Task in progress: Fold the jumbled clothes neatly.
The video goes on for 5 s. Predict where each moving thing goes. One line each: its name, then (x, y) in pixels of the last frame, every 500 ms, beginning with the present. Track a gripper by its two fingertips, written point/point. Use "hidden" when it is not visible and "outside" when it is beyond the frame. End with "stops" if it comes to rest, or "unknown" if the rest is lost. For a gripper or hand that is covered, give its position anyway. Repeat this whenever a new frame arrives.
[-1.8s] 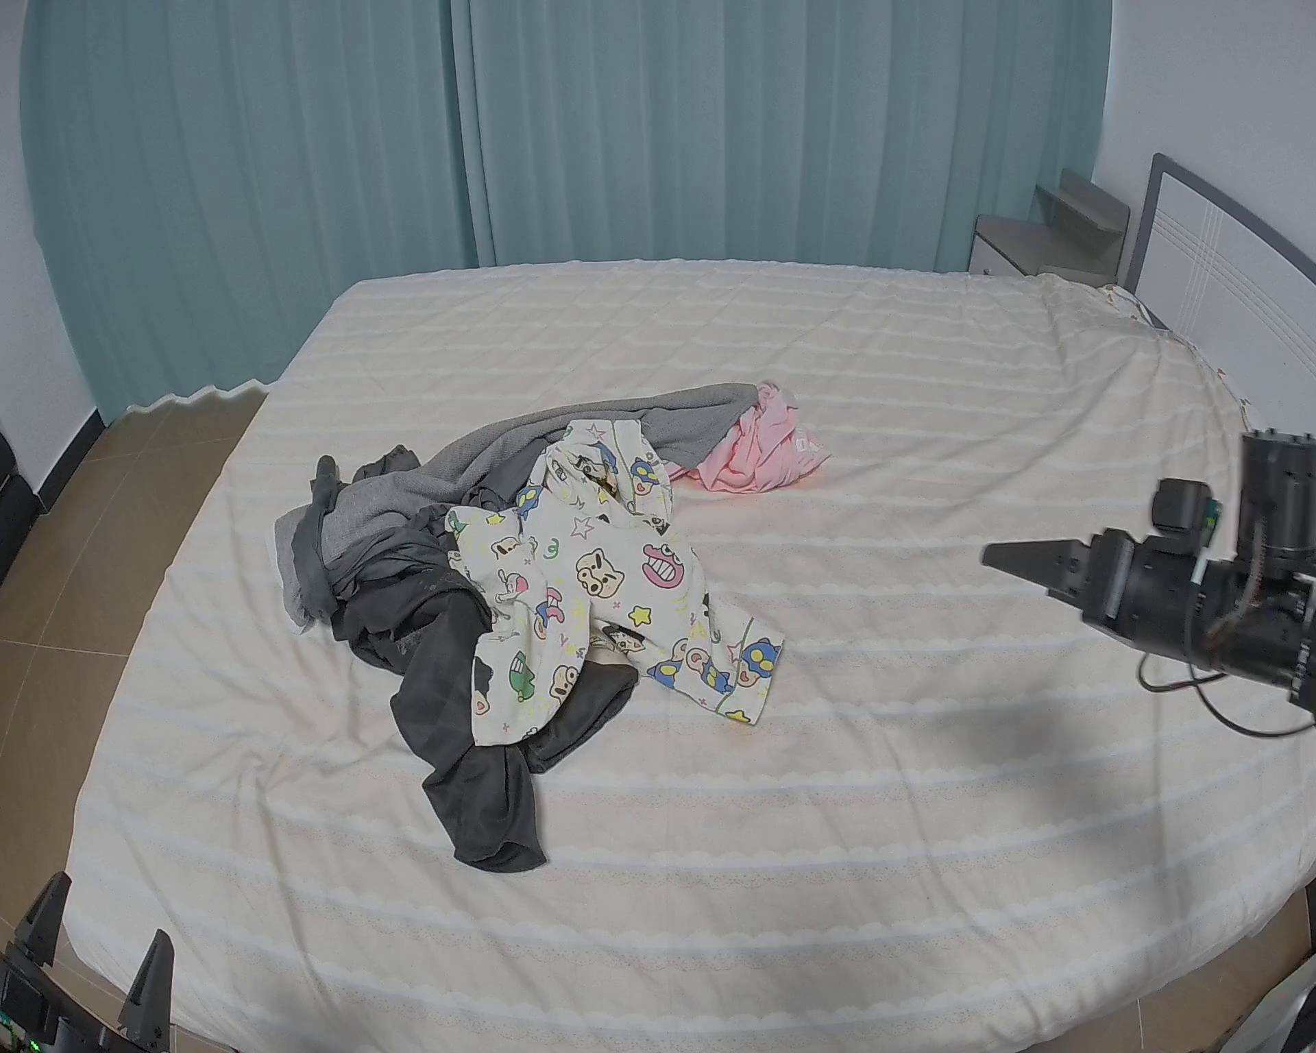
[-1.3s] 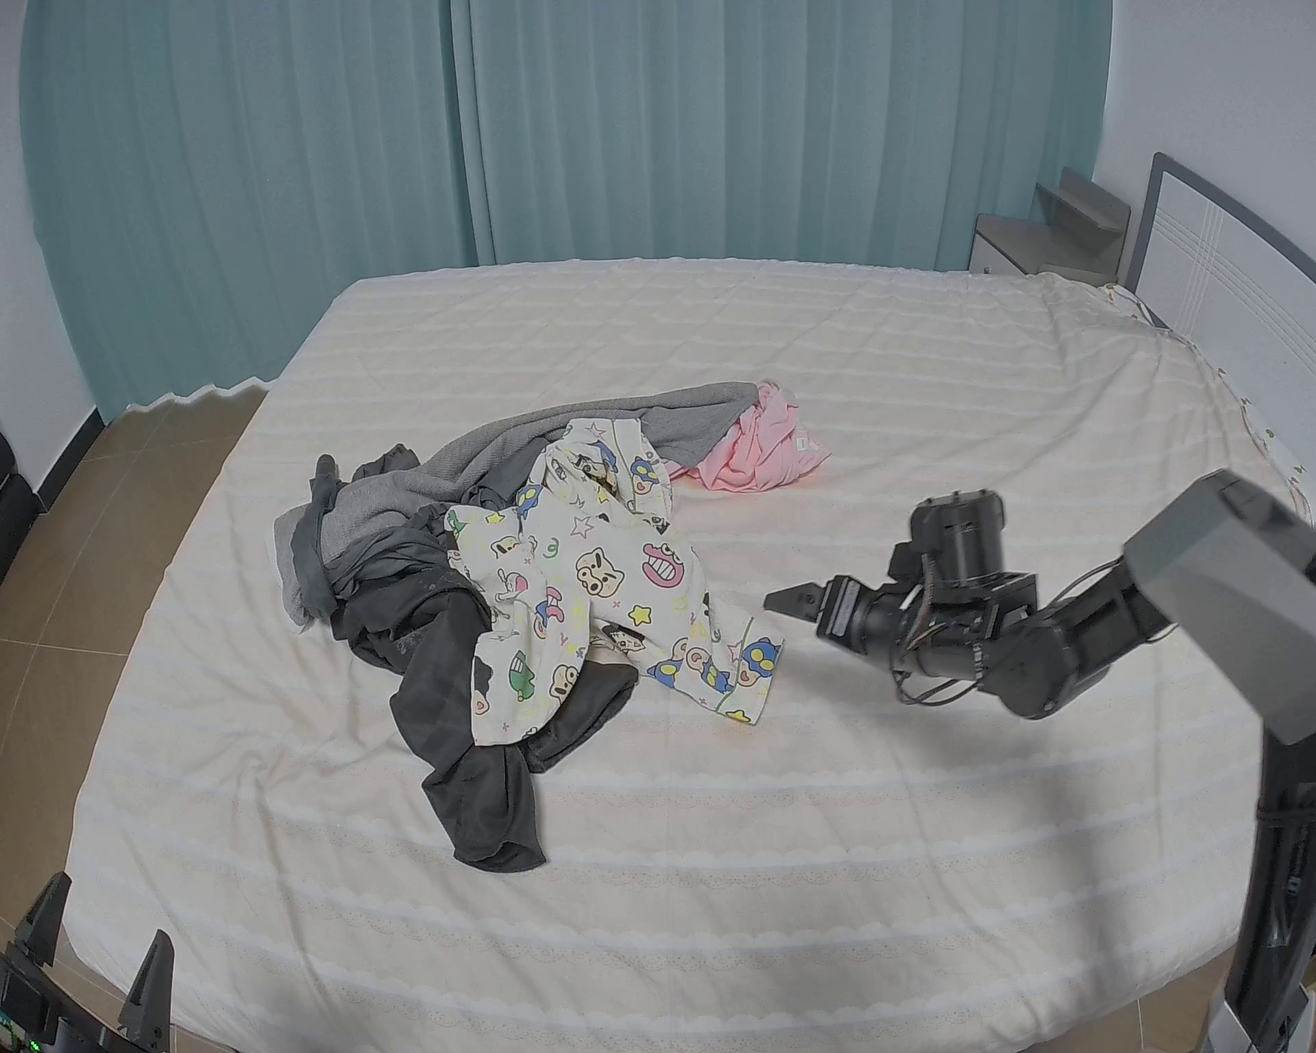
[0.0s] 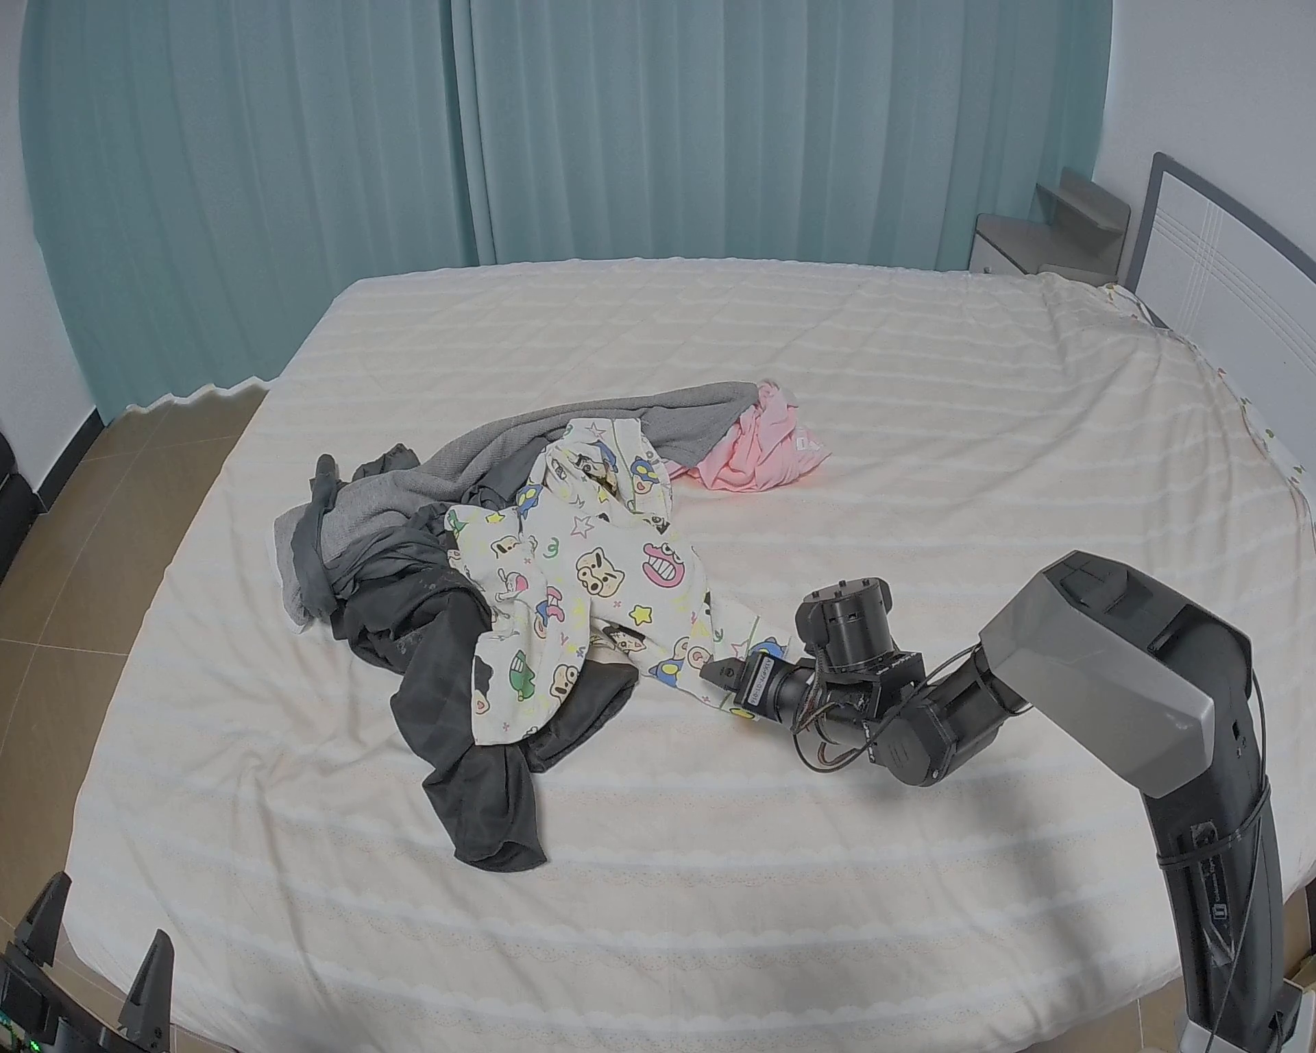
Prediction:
white cartoon-print pajama shirt: (594, 582) (594, 582) (597, 584) (620, 600) (669, 634) (728, 655) (769, 645) (781, 627) (783, 614) (787, 613) (812, 617)
robot's left gripper: (66, 883)/(159, 940) (66, 883)/(159, 940) (66, 883)/(159, 940) (66, 883)/(159, 940) (66, 881)/(164, 945) (6, 814)/(89, 896) (201, 803)/(289, 939) (422, 797)/(498, 904) (520, 787)/(601, 867) (528, 752)/(615, 810) (559, 764)/(563, 766)
robot's right gripper: (705, 660)/(778, 692) (686, 641)/(739, 664) (727, 651)/(730, 653) (782, 649)/(785, 651) (859, 552)/(861, 554) (930, 489)/(931, 491) (939, 417)/(939, 420) (912, 374)/(912, 377) (885, 357)/(885, 361) (887, 365)/(887, 368) (934, 379)/(934, 383)

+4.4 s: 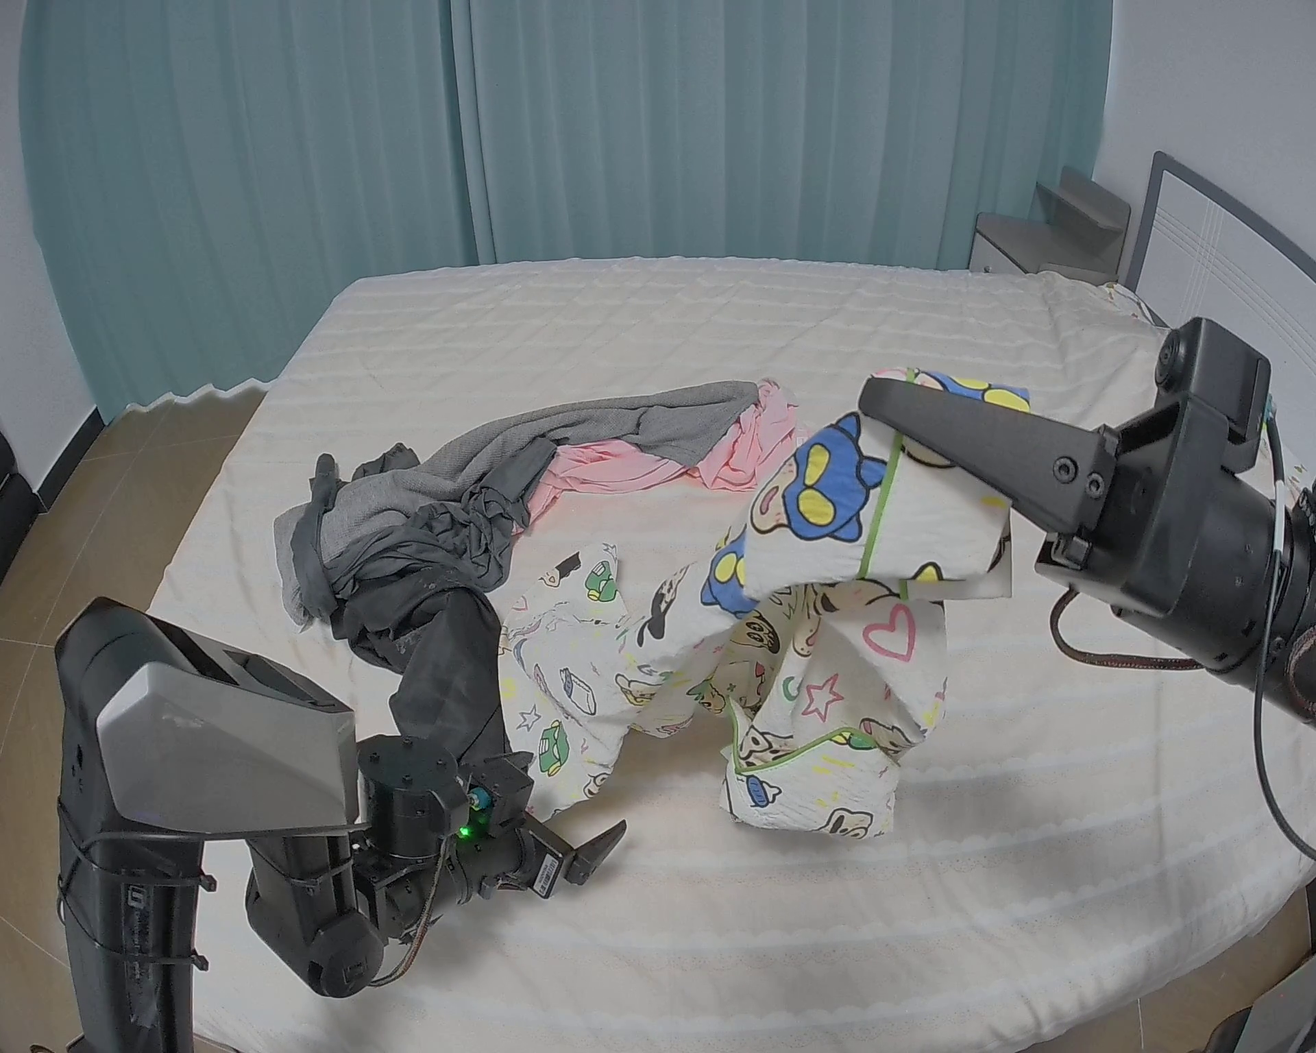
white cartoon-print pajama shirt: (783, 613) (802, 613) (847, 624) (845, 592) (749, 526) (714, 503) (717, 521) (719, 546) (724, 563) stops
robot's left gripper: (526, 756)/(615, 818) (564, 777)/(568, 779) (486, 637)/(490, 638) (352, 421)/(357, 421) (187, 256)/(191, 254) (137, 239)/(141, 237) (136, 275)/(140, 273) (144, 298)/(148, 297) (155, 328)/(159, 327) (159, 338)/(163, 338) (159, 340)/(163, 339)
robot's right gripper: (885, 362)/(885, 365) (920, 376)/(919, 379) (1028, 378)/(1028, 381) (1144, 288)/(1143, 291) (1219, 194)/(1218, 196) (1246, 147)/(1244, 150) (1247, 155)/(1245, 158) (1240, 182)/(1238, 185) (1246, 200)/(1244, 202) (1252, 194)/(1251, 196) (1259, 183)/(1257, 186)

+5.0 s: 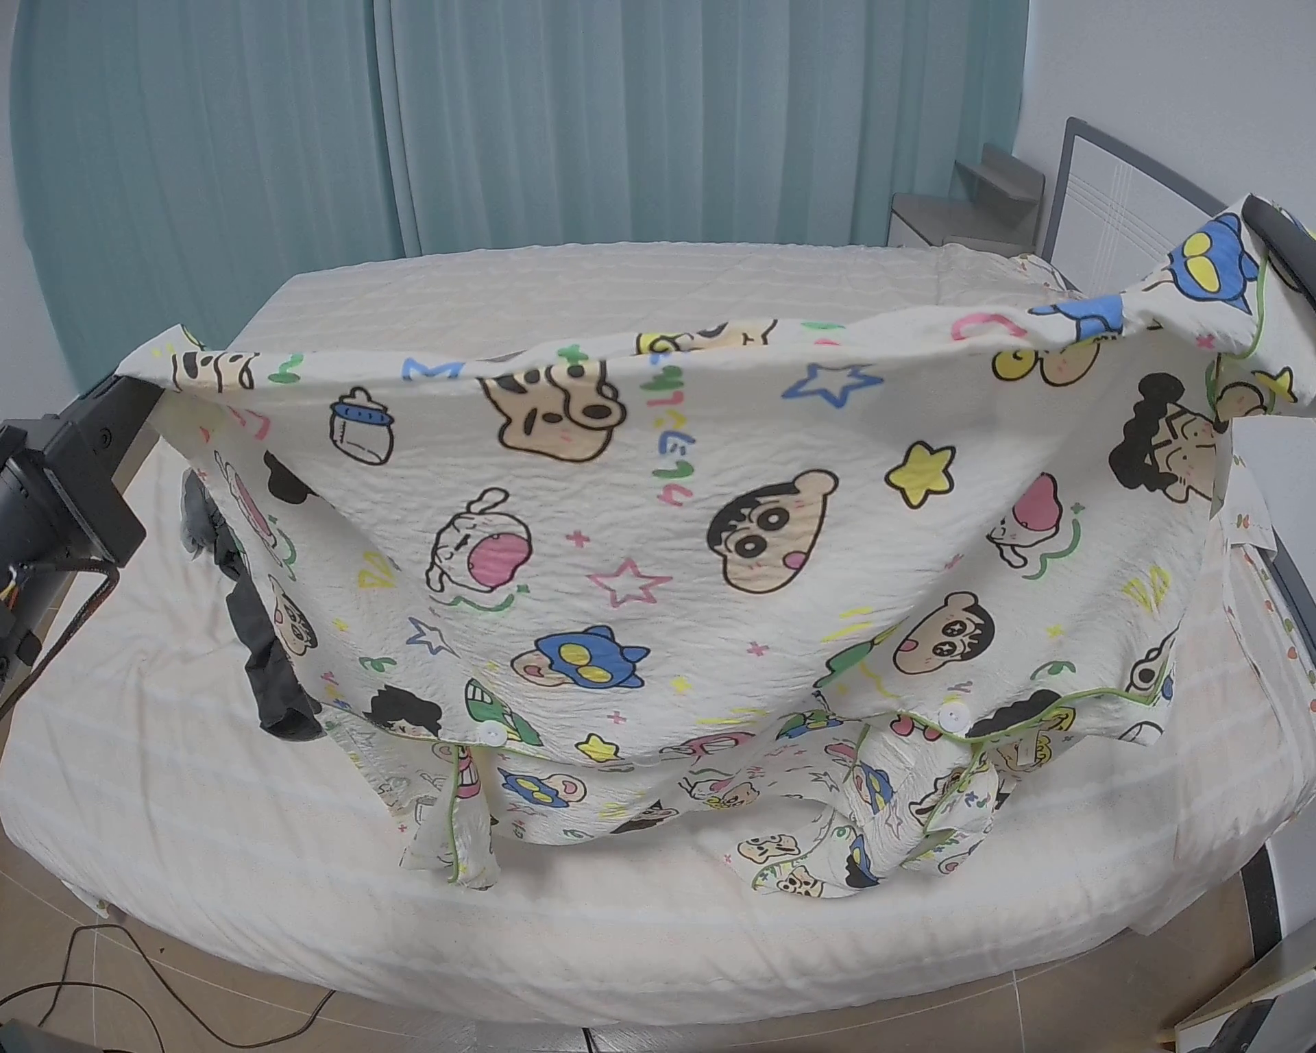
white cartoon-print pajama shirt: (734, 564) (734, 557) (730, 555) (717, 573) (704, 591) (724, 634) (738, 680) (737, 677) (740, 689) (745, 706) (741, 724)
robot's left gripper: (159, 340)/(163, 339) (157, 339)/(160, 338) (148, 344)/(151, 344) (107, 330)/(110, 329) (78, 329)/(80, 328) (129, 469)/(133, 470) (177, 561)/(181, 563) (146, 536)/(149, 537) (150, 569)/(154, 571) (203, 557)/(208, 559) (261, 557)/(266, 558)
robot's right gripper: (1259, 183)/(1257, 186) (1258, 185)/(1256, 188) (1259, 186)/(1257, 189) (1279, 177)/(1276, 180) (1297, 184)/(1294, 187) (1252, 288)/(1250, 290) (1202, 370)/(1202, 372) (1258, 351)/(1256, 352) (1250, 394)/(1248, 395) (1203, 411)/(1203, 412) (1167, 398)/(1167, 399)

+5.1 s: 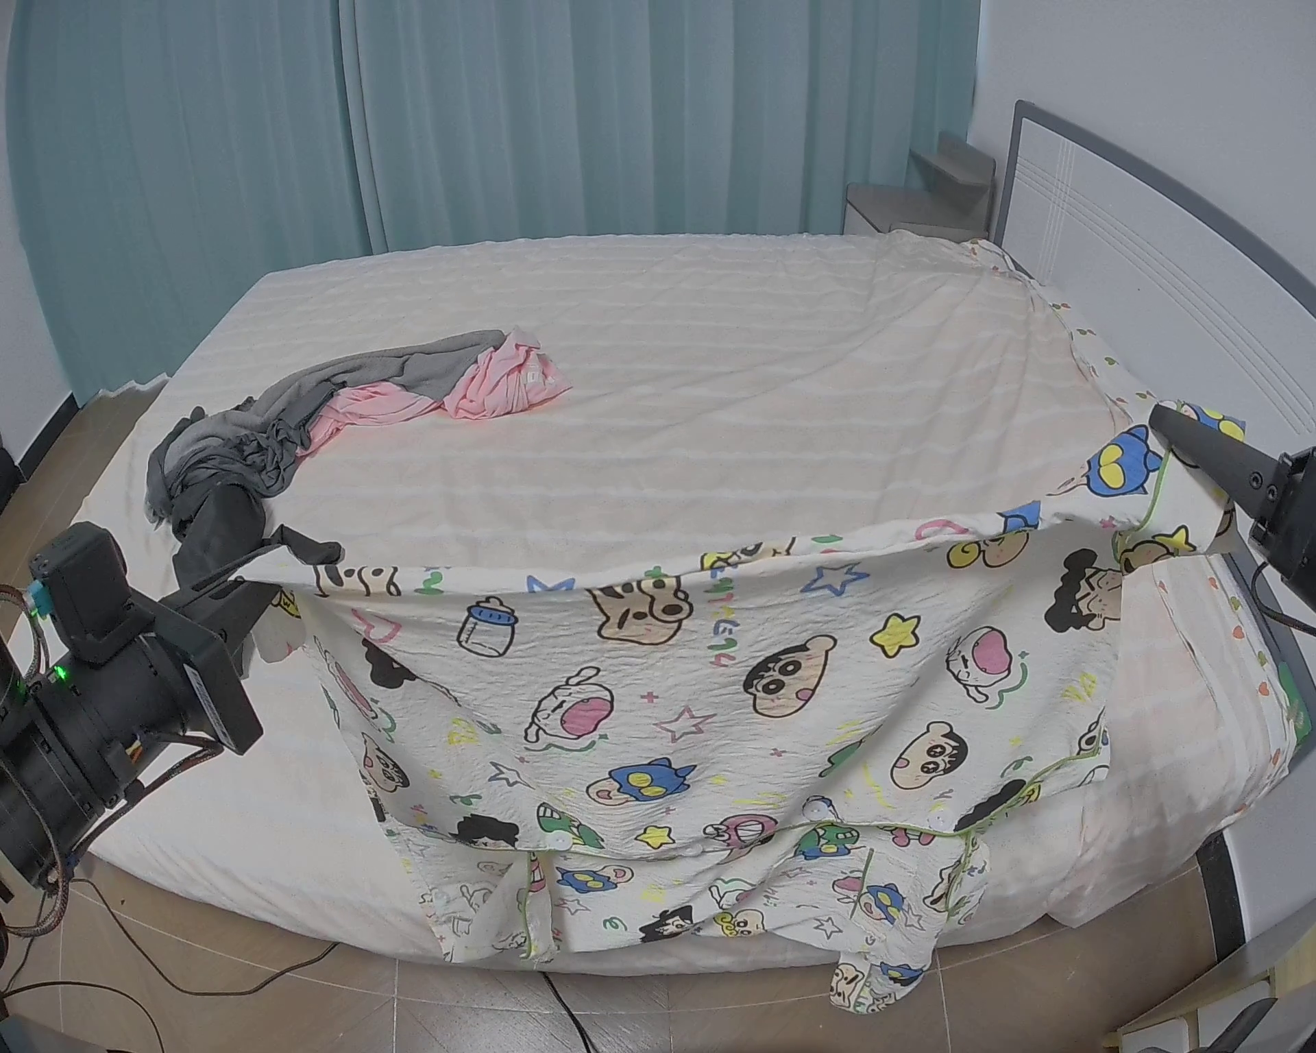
white cartoon-print pajama shirt: (740, 728) (720, 765) (701, 782) (704, 791) (707, 800) (712, 817) (717, 836) (713, 845) stops
robot's left gripper: (268, 558)/(273, 559) (318, 554)/(323, 555) (392, 549)/(396, 549) (411, 585)/(416, 585) (420, 592)/(425, 593) (424, 598)/(429, 598) (442, 641)/(447, 641) (471, 639)/(475, 638) (465, 638)/(520, 630) (421, 633)/(503, 615) (406, 635)/(487, 617)
robot's right gripper: (1158, 397)/(1158, 398) (1101, 410)/(1102, 411) (1035, 447)/(1037, 448) (1020, 465)/(1022, 465) (1017, 471)/(1019, 472) (1017, 471)/(1019, 473) (1005, 505)/(1007, 506) (955, 539)/(958, 540) (910, 555)/(944, 570) (934, 526)/(969, 577) (920, 518)/(951, 580)

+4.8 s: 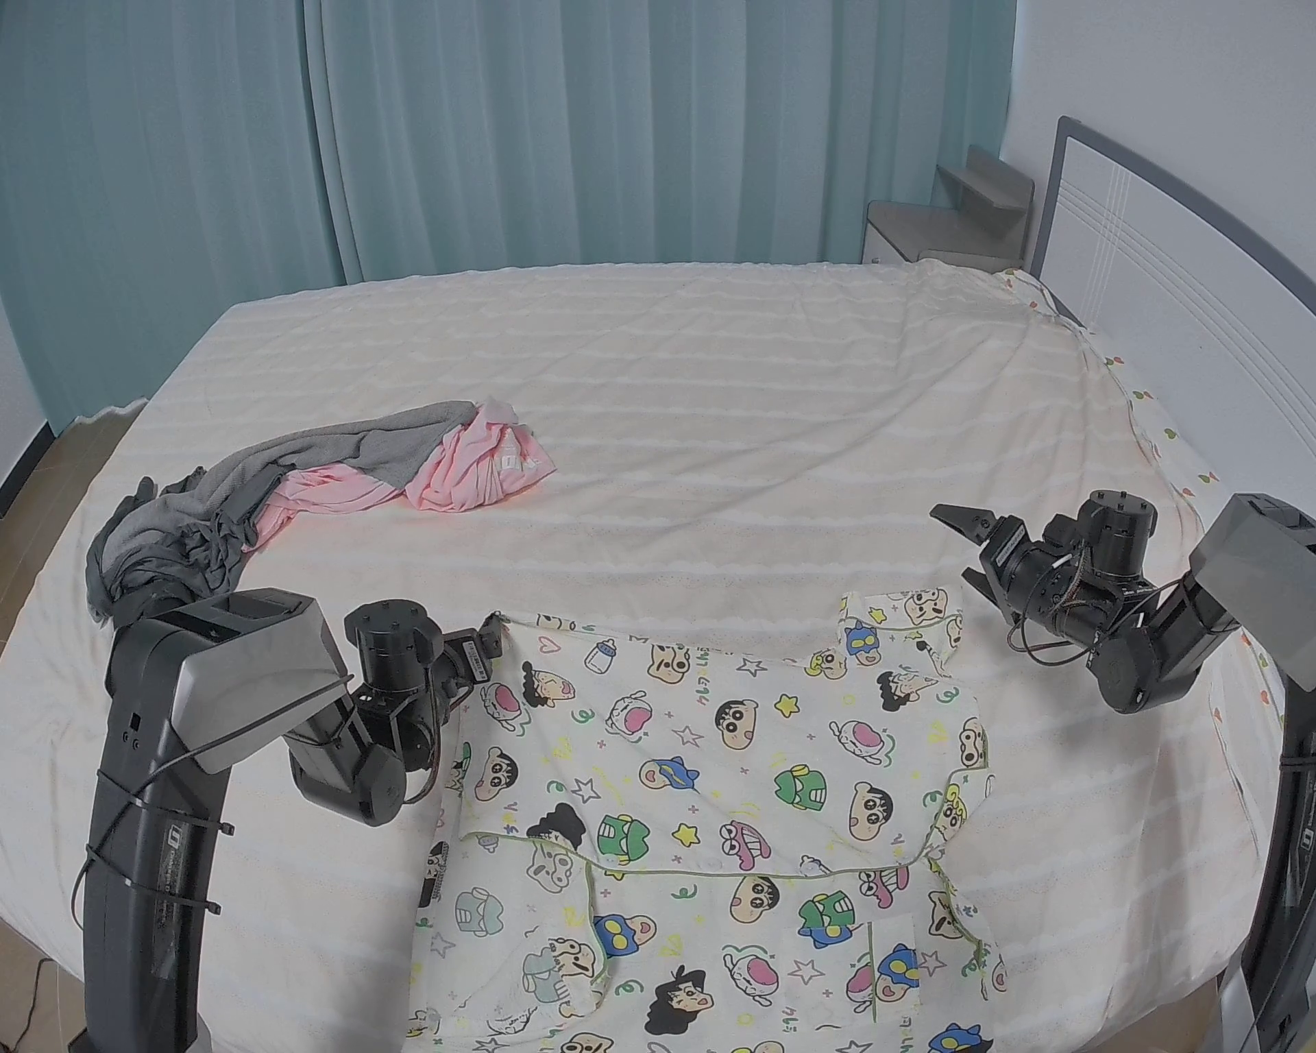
robot's left gripper: (404, 632)/(484, 612) (410, 637)/(490, 619) (427, 661)/(505, 640) (462, 705)/(544, 672) (512, 913)/(625, 931) (521, 948)/(636, 986) (545, 946)/(655, 982) (569, 964)/(609, 978) (560, 953)/(565, 955) (479, 898)/(484, 899) (459, 850)/(463, 851)
robot's right gripper: (934, 505)/(963, 565) (934, 533)/(967, 599) (1019, 582)/(1047, 651) (1104, 636)/(1117, 702) (1149, 581)/(1150, 653) (1142, 605)/(1145, 670) (1135, 636)/(1141, 693) (1133, 645)/(1140, 701) stops

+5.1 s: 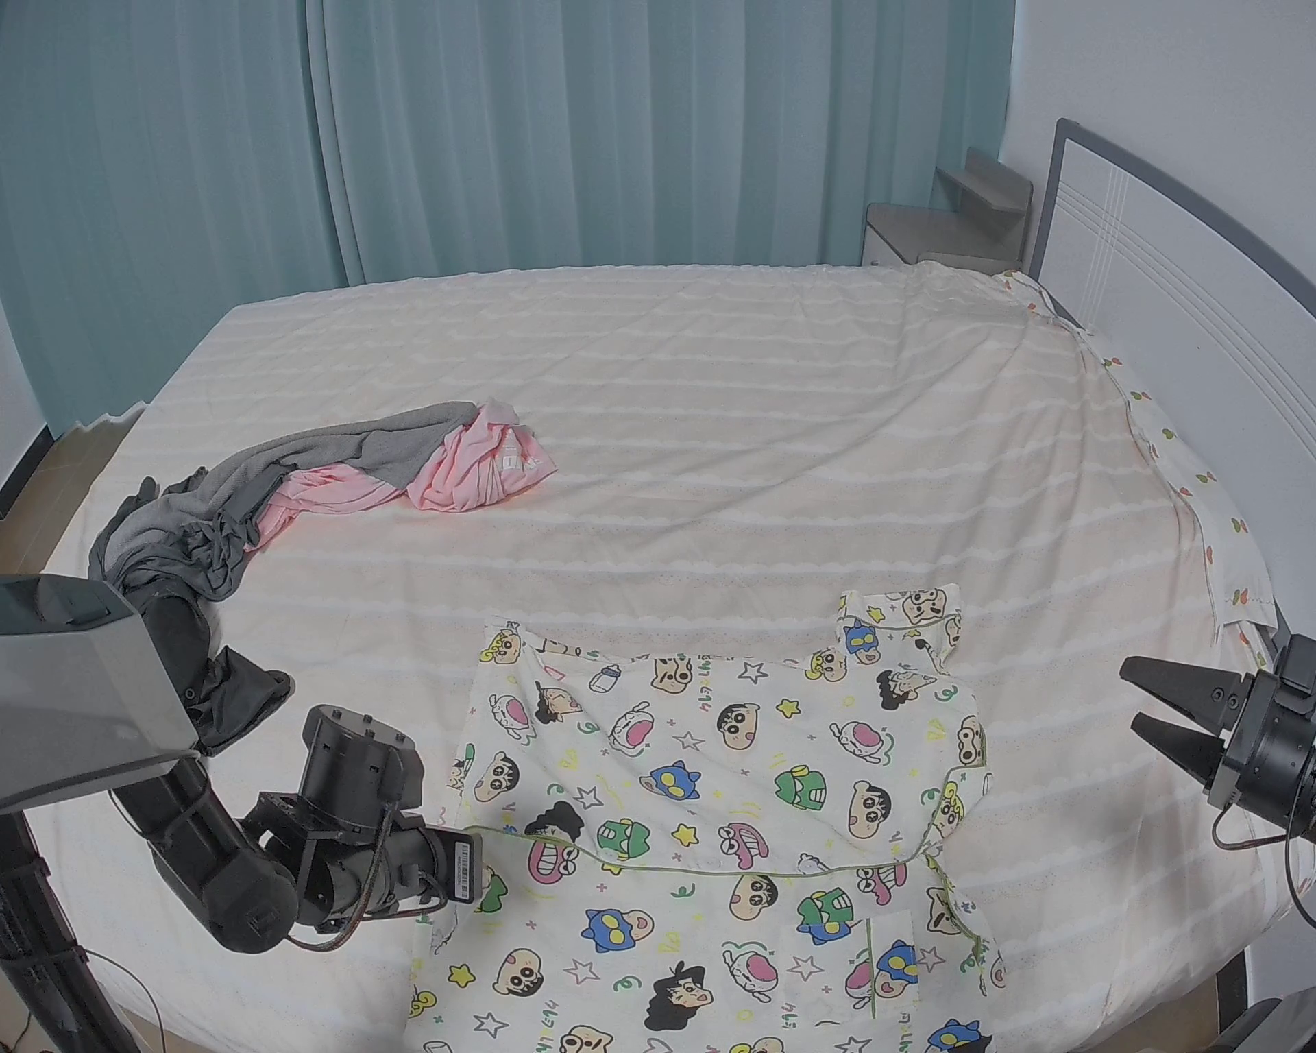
white cartoon-print pajama shirt: (711, 849) (711, 849) (711, 849) (711, 849) (711, 849) (711, 844) (712, 813) (700, 778) (667, 775) (653, 776) (650, 779)
robot's left gripper: (458, 834)/(462, 835) (432, 831)/(456, 834) (378, 827)/(471, 833) (355, 906)/(435, 892) (393, 913)/(479, 917) (407, 929)/(497, 937) (409, 931)/(500, 938) (403, 927)/(494, 928) (409, 930)/(500, 933) (386, 913)/(480, 911) (381, 902)/(471, 892)
robot's right gripper: (1131, 655)/(1138, 710) (1129, 667)/(1138, 720) (1107, 706)/(1127, 754) (1018, 819)/(1068, 841) (1015, 849)/(1065, 872) (1026, 857)/(1075, 879) (1025, 855)/(1074, 877) (1021, 846)/(1069, 868) (994, 795)/(1042, 830) (897, 758)/(947, 809) (827, 745)/(884, 788)

